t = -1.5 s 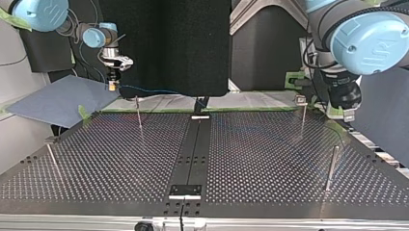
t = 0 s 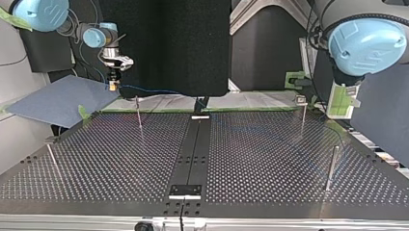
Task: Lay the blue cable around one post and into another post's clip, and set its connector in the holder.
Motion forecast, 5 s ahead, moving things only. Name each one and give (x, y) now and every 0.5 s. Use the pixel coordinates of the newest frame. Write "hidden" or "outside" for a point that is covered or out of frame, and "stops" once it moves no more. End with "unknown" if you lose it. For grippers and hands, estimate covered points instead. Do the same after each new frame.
robot's left gripper: (350, 85) (353, 84) (352, 85) (330, 85) (292, 80) (261, 63) (249, 45) (236, 40) (220, 45) (206, 59) (197, 68)

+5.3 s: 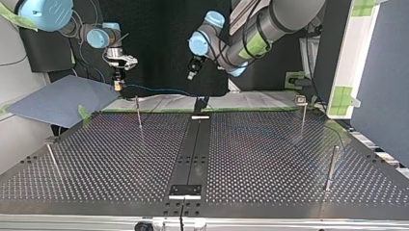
robot's left gripper: (192, 74) (185, 78) (177, 82) (175, 88) (171, 94) (167, 96) (163, 91) (168, 89) (169, 93) (171, 94) (174, 98)

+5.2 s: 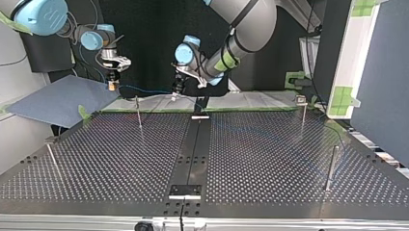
blue cable: (246, 129) (246, 129) (246, 129) (245, 129) (244, 129) (244, 129) (243, 129) (241, 129) (237, 128) stops
robot's left gripper: (175, 98) (172, 98) (169, 98) (170, 98) (168, 97) (167, 96) (164, 96) (157, 90) (148, 91) stops
robot's right gripper: (114, 87) (114, 87) (113, 87) (111, 87) (111, 87) (111, 87) (110, 87) (109, 87) (106, 87) stops

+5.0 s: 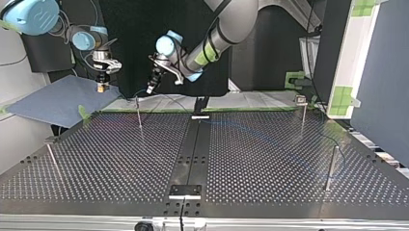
robot's left gripper: (149, 92) (152, 95) (154, 98) (154, 100) (153, 100) (154, 104) (155, 106) (155, 108) (156, 109) (160, 106) (162, 104)
robot's right gripper: (104, 89) (103, 90) (101, 91) (101, 94) (101, 97) (99, 100) (99, 104) (98, 108) stops

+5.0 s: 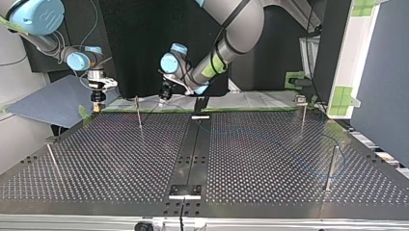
robot's left gripper: (162, 104) (158, 97) (155, 86) (149, 85) (149, 85) (149, 85) (153, 88) (156, 93) (158, 96) (167, 94) (175, 94)

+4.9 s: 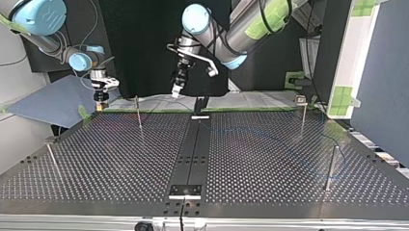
blue cable: (231, 128) (232, 128) (232, 128) (233, 128) (233, 128) (230, 128) (228, 129) (226, 129) (224, 129) (220, 128) (216, 127)
robot's left gripper: (174, 94) (182, 95) (198, 92) (211, 84) (222, 71) (229, 60) (232, 49) (231, 54) stops
robot's right gripper: (103, 107) (104, 107) (105, 107) (107, 108) (107, 108) (99, 113) (93, 116) (90, 121) (87, 124) (84, 126) (77, 127)

